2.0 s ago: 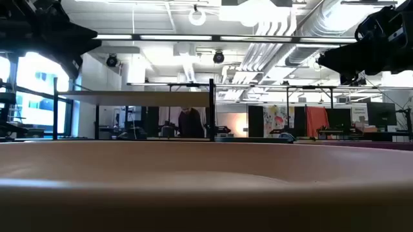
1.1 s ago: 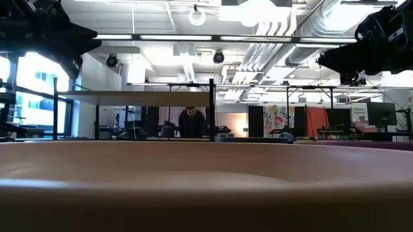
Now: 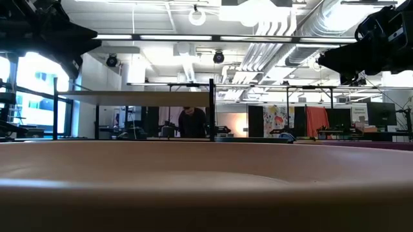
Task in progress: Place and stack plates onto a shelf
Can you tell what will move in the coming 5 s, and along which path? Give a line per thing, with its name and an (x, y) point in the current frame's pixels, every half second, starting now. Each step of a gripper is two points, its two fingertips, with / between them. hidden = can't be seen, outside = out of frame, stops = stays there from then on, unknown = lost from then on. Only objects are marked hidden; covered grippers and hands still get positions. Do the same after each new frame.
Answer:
robot's left gripper: (101, 42)/(98, 36) (101, 42)/(98, 36) (103, 43)/(100, 37) (107, 41)/(106, 35) (103, 21)/(102, 14) outside outside outside outside (137, 2)/outside (144, 12)/(146, 9)
robot's right gripper: (323, 57)/(318, 63) (323, 58)/(318, 63) (323, 58)/(318, 63) (320, 61)/(316, 64) (318, 47)/(315, 55) (326, 9)/(322, 19) outside outside (264, 17)/(266, 20) (254, 67)/(255, 67) (250, 102)/(250, 101)

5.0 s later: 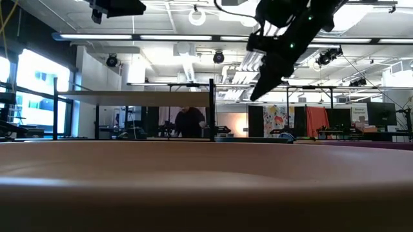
dark teal plate: (252, 144) (252, 144) (252, 144) (251, 144) (258, 144) (259, 141) (257, 128) (259, 115) (260, 88) (227, 55) (196, 41)
robot's left gripper: (144, 12)/(146, 9) (147, 20)/(149, 18) (147, 20)/(149, 18) (147, 20)/(149, 18) (147, 20)/(149, 18) (147, 20)/(149, 18) (146, 21)/(148, 18) (145, 24)/(147, 22) (146, 24)/(148, 22) (145, 22)/(147, 20) (137, 9)/(139, 6)
robot's right gripper: (250, 102)/(250, 101) (254, 130)/(253, 128) (259, 146)/(258, 143) (259, 146)/(259, 143) (260, 145)/(260, 145) (260, 143)/(260, 143) (254, 125)/(254, 125) (254, 111)/(254, 111) (253, 84)/(253, 84) (216, 42)/(216, 42) (189, 25)/(189, 25)

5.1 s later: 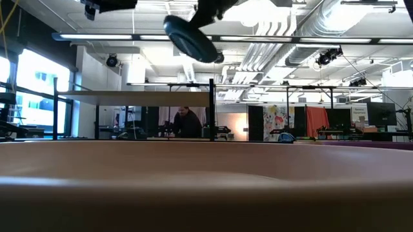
dark teal plate: (190, 39) (174, 60) (172, 78) (173, 82) (173, 85) (174, 85) stops
robot's right gripper: (186, 30)/(186, 30) (173, 52)/(173, 52) (177, 74)/(177, 74) (181, 83)/(181, 83) (181, 83)/(180, 82) (187, 86)/(187, 86) (188, 81)/(188, 81) (190, 75)/(190, 74) (193, 80)/(192, 79) (194, 81)/(194, 80) (198, 82)/(197, 81)

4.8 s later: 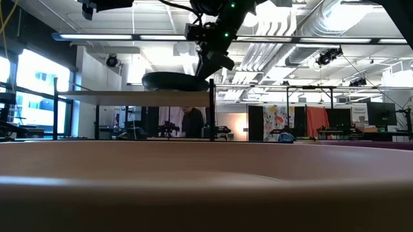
robot's left gripper: (133, 3)/outside (133, 3)/outside (133, 3)/outside (133, 3)/outside (133, 6)/(134, 3) (123, 22)/(122, 17) (127, 37)/(126, 30) (141, 35)/(141, 25) (137, 63)/(139, 51) (134, 102)/(137, 90) (154, 114)/(159, 102)
robot's right gripper: (197, 82)/(196, 82) (197, 82)/(197, 81) (198, 81)/(198, 80) (201, 84)/(200, 81) (206, 64)/(205, 62) (221, 36)/(221, 36) (233, 22)/(234, 25) (242, 21)/(242, 25) stops

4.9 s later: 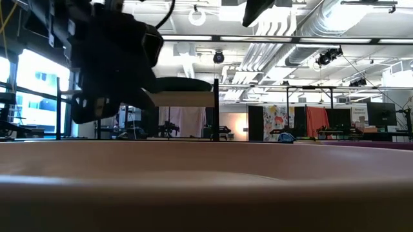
pink plate: (203, 187) (203, 187) (203, 187) (203, 187) (203, 187) (203, 187) (203, 187) (203, 187) (203, 187) (199, 178) (180, 136)
robot's left gripper: (154, 107)/(158, 95) (156, 123)/(162, 113) (147, 131)/(152, 122) (141, 132)/(146, 123) (137, 138)/(142, 129) (134, 138)/(139, 129) (132, 136)/(138, 124) (131, 144)/(141, 128) (134, 167)/(145, 150) (135, 168)/(140, 162) (147, 147)/(148, 146)

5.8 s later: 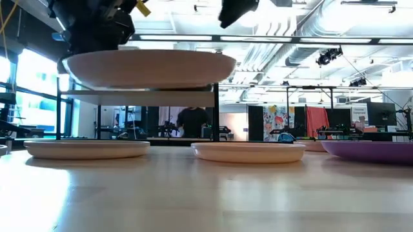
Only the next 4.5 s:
pink plate: (150, 69) (168, 70) (176, 72) (187, 64) (192, 64) (195, 67) (194, 66) (190, 64) (184, 53) (189, 50)
robot's left gripper: (123, 83)/(123, 83) (138, 74)/(138, 74) (149, 70)/(149, 70) (158, 62)/(158, 62) (160, 63)/(161, 63) (163, 68)/(166, 65) (164, 55)/(167, 49) (153, 31)/(155, 25) (148, 33)/(151, 28) (146, 35)/(149, 31)
robot's right gripper: (220, 22)/(222, 27) (211, 42)/(214, 47) (211, 44)/(215, 50) (215, 49)/(218, 53) (217, 54)/(217, 54) (218, 56)/(218, 56) (218, 56)/(218, 56) (212, 59)/(212, 59) (207, 54)/(207, 54) (209, 58)/(209, 58)

